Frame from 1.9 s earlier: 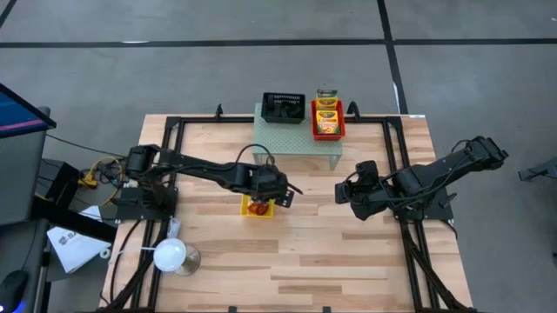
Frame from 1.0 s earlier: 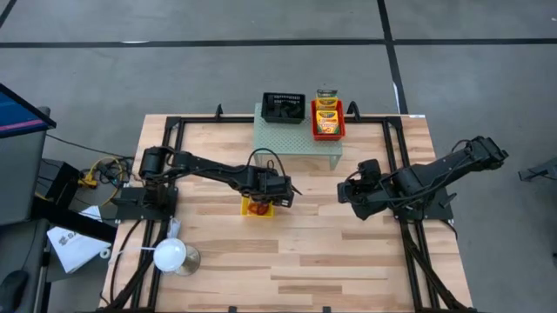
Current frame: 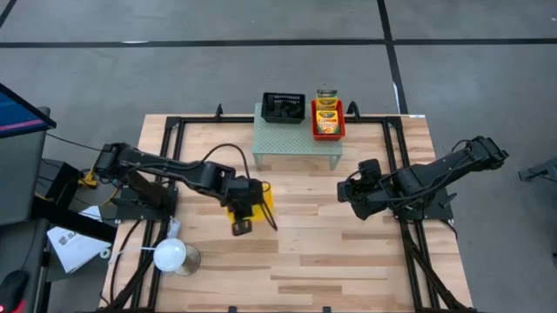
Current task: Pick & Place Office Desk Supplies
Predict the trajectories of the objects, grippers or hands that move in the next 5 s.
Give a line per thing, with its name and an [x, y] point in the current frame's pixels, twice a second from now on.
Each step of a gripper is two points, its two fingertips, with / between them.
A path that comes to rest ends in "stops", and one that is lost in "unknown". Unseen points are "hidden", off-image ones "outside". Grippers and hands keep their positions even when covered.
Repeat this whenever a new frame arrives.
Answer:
yellow plastic basket with supplies: [251, 203] [258, 181] [265, 159] [271, 141] [274, 139] [276, 137] stops
robot's left gripper: [254, 215]/[254, 215] [251, 198]/[251, 198] [261, 163]/[261, 163] [269, 154]/[269, 154] [278, 148]/[278, 148] [278, 145]/[278, 145] [277, 147]/[277, 147] [279, 146]/[279, 149] [286, 135]/[286, 146] [288, 127]/[290, 136] [236, 116]/[238, 125]

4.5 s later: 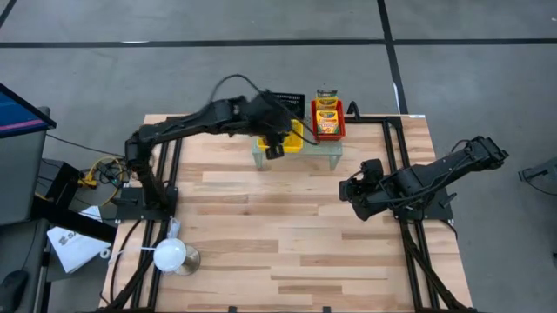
robot's left gripper: [288, 127]/[290, 136] [236, 116]/[238, 125] [241, 163]/[241, 170] [228, 175]/[228, 183] [218, 177]/[217, 185] [219, 183]/[218, 190] [223, 188]/[223, 195] stops
robot's right gripper: [344, 183]/[354, 182] [343, 184]/[352, 182] [335, 191]/[344, 189] [325, 194]/[332, 191] [320, 203]/[328, 200] [319, 204]/[326, 202] [306, 207]/[313, 202] [289, 195]/[292, 185] [326, 192]/[326, 181] [337, 193]/[337, 183] [342, 191]/[342, 181]

